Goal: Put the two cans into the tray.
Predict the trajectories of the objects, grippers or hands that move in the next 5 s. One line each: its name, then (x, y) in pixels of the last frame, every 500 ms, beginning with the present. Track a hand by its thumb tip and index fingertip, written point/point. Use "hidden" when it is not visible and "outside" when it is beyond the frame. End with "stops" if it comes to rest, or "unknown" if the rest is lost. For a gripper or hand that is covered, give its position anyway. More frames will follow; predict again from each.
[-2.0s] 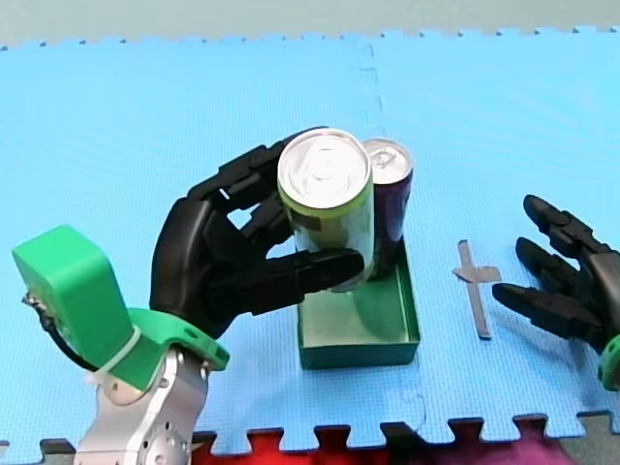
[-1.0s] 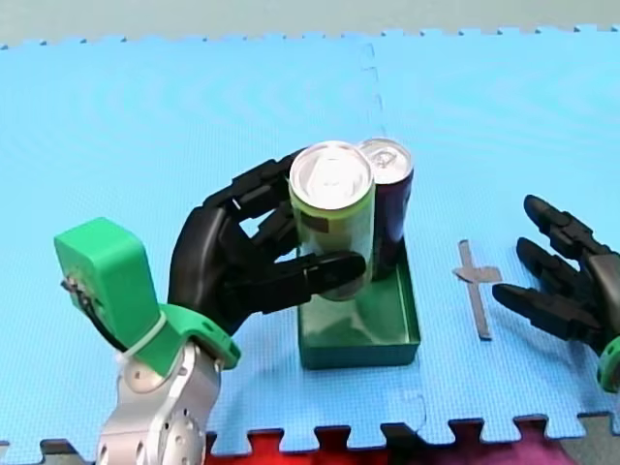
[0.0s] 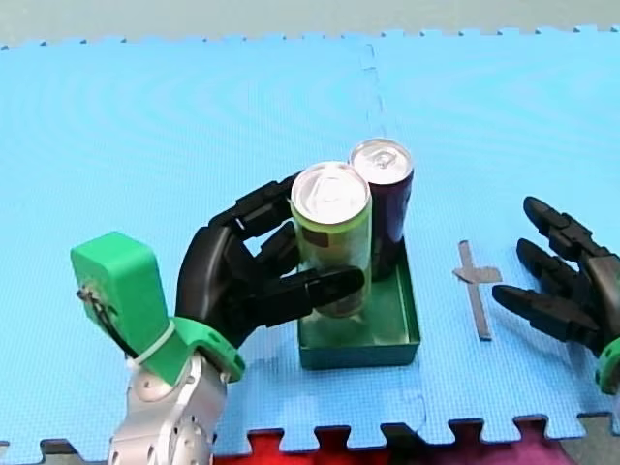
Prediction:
green drink can: (333, 243) (333, 250) (336, 255) (344, 262) (355, 270) (359, 273) (355, 278) (347, 283) (344, 286) (336, 286) (328, 283)
left robot hand: (363, 278)/(329, 170) (362, 285)/(330, 179) (365, 289)/(333, 185) (371, 297)/(344, 193) (381, 307)/(359, 201) (383, 311)/(363, 206) (379, 319)/(361, 211) (371, 326)/(357, 217) (367, 330)/(356, 220) (360, 330)/(347, 224) (350, 323)/(334, 223)

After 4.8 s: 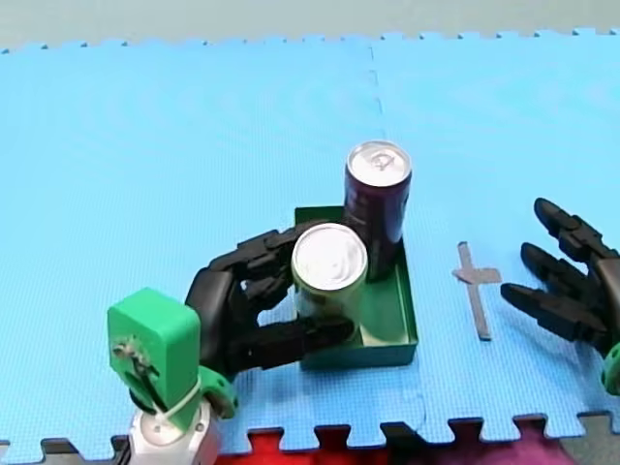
green drink can: (329, 286) (327, 280) (327, 281) (333, 300) (325, 303) (318, 299) (317, 292) (327, 271) (318, 266) (301, 268) (287, 261)
left robot hand: (354, 327)/(338, 226) (347, 319)/(330, 220) (345, 319)/(332, 221) (336, 341)/(349, 245) (321, 350)/(343, 249) (315, 347)/(334, 246) (315, 338)/(331, 238) (321, 311)/(343, 214) (308, 309)/(335, 211) (290, 314)/(321, 215) (274, 307)/(308, 208)

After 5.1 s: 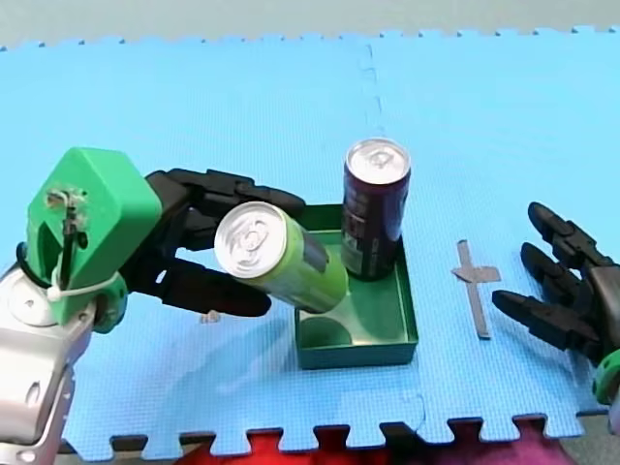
green drink can: (284, 260) (286, 258) (287, 249) (286, 246) (295, 243) (322, 218) (332, 214) (337, 219) (329, 225) (335, 236) (351, 247)
left robot hand: (270, 305)/(305, 206) (274, 305)/(307, 205) (277, 301)/(310, 199) (282, 300)/(313, 197) (289, 297)/(318, 192) (328, 269)/(336, 159) (340, 264)/(343, 152) (344, 268)/(346, 157) (339, 268)/(337, 160) (345, 278)/(341, 170) (363, 290)/(355, 180)
right robot hand: (493, 296)/(530, 205) (491, 298)/(528, 206) (490, 298)/(527, 206) (489, 298)/(527, 206) (489, 298)/(526, 206) (487, 299)/(524, 206) (485, 299)/(523, 206) (485, 299)/(523, 206) (483, 301)/(522, 207) stops

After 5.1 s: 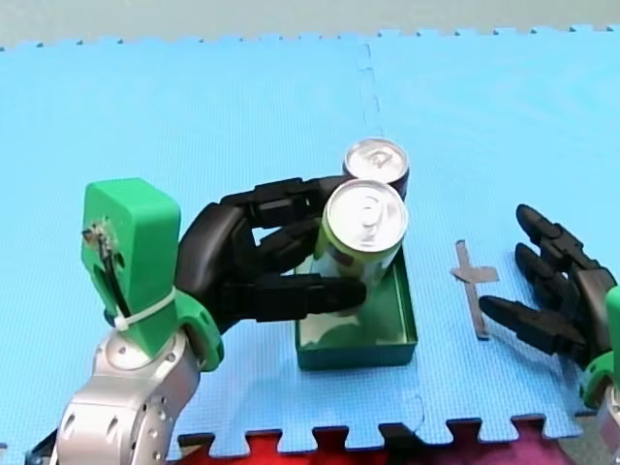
green drink can: (354, 248) (354, 251) (355, 255) (345, 263) (339, 264) (339, 265) (341, 273) (339, 276) (333, 280) stops
left robot hand: (365, 292)/(356, 181) (364, 295)/(356, 184) (363, 299)/(355, 187) (354, 303)/(346, 197) (349, 300)/(341, 197) (350, 302)/(341, 200) (349, 308)/(343, 208) (347, 311)/(341, 211) (341, 314)/(334, 217) (337, 313)/(331, 218) (334, 310)/(333, 215)

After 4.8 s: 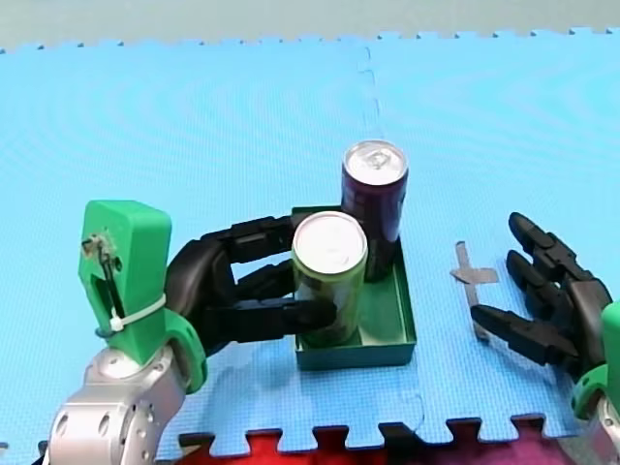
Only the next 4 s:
left robot hand: (336, 312)/(329, 217) (328, 305)/(339, 211) (320, 310)/(319, 206) (313, 313)/(312, 201) (259, 318)/(263, 201) (210, 307)/(198, 196) (206, 313)/(183, 229) (225, 339)/(202, 253) (231, 351)/(210, 262)
right robot hand: (471, 310)/(511, 215) (471, 311)/(511, 216) (471, 310)/(510, 215) (471, 309)/(510, 214) (471, 309)/(511, 214) (472, 311)/(511, 215) (452, 324)/(484, 219) (446, 328)/(479, 220) (449, 328)/(483, 219)

